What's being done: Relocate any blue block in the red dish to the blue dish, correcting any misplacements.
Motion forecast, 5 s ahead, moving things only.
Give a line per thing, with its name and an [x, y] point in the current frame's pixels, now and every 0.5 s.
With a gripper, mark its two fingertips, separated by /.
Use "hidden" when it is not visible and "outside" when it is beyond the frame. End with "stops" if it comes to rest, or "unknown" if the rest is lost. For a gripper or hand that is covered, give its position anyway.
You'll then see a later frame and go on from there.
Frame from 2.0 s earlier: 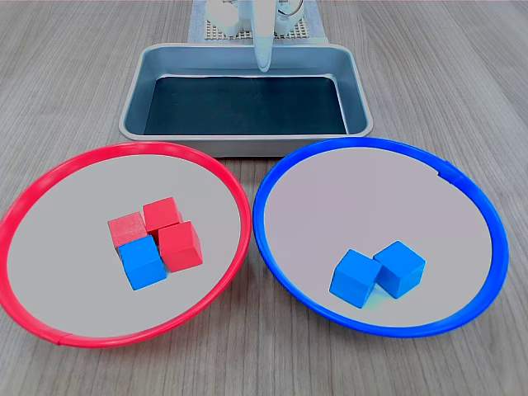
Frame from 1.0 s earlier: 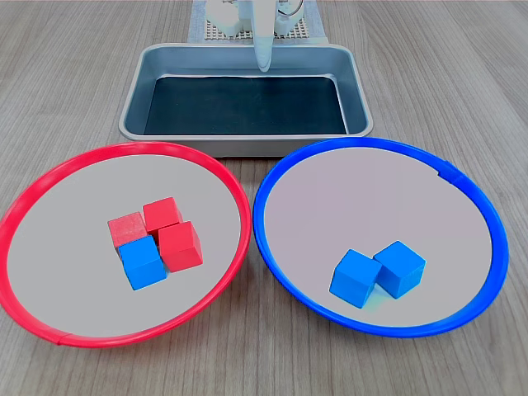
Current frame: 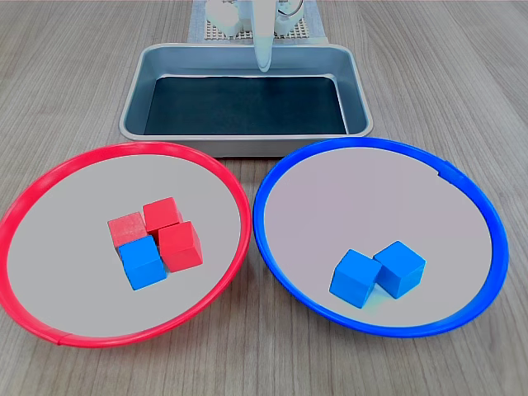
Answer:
red cube: [130, 234] [130, 234] [130, 234] [130, 234] [130, 234] [130, 234] [130, 234] [130, 234] [130, 234] [145, 231] [160, 227]
red cube: [163, 219] [163, 219] [163, 219] [163, 219] [163, 219] [163, 219] [163, 219] [163, 219] [163, 219] [175, 215] [187, 210]
white robot gripper: [263, 67]/[264, 70] [263, 46]/[264, 49] [264, 25]/[264, 29] [264, 4]/[264, 8] [185, 72]/[188, 79] [106, 151]/[113, 156] [40, 229]/[52, 227] [27, 254]/[45, 243] [60, 256]/[82, 230] [85, 265]/[103, 231] [110, 274]/[124, 233]

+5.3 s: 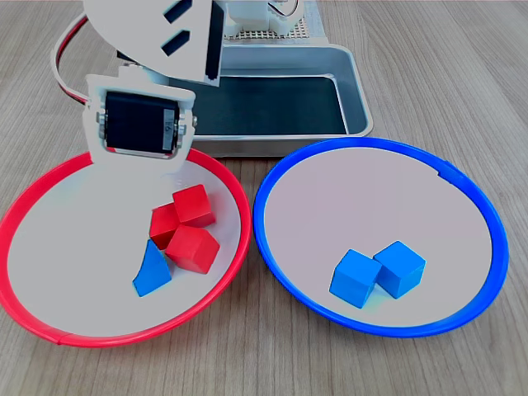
blue cube: [148, 268] [143, 263] [139, 256] [127, 237] [229, 131] [313, 131] [323, 177] [334, 199] [350, 216] [365, 232] [365, 232]
red cube: [169, 225] [175, 224] [175, 224] [163, 228] [156, 229] stops
red cube: [194, 207] [202, 214] [204, 219] [196, 227] [192, 229] stops
red cube: [192, 249] [187, 255] [182, 257] [177, 261] stops
white robot gripper: [125, 280]/[137, 233] [139, 280]/[145, 244] [139, 275]/[145, 244] [123, 256]/[132, 228] [233, 147]/[227, 123] [321, 149]/[307, 122] [331, 195]/[318, 167] [340, 213]/[325, 185] [353, 223]/[334, 196] [366, 233]/[344, 206] [317, 107]/[310, 105]

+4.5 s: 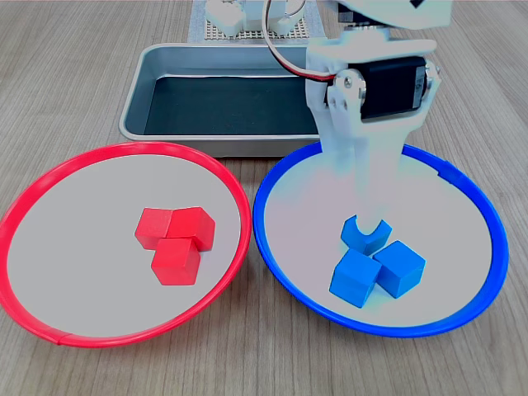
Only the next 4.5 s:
white robot gripper: [366, 233]/[344, 206] [317, 107]/[310, 105] [274, 44]/[273, 52] [255, 43]/[257, 51] [250, 61]/[251, 67] [246, 71]/[248, 76] stops

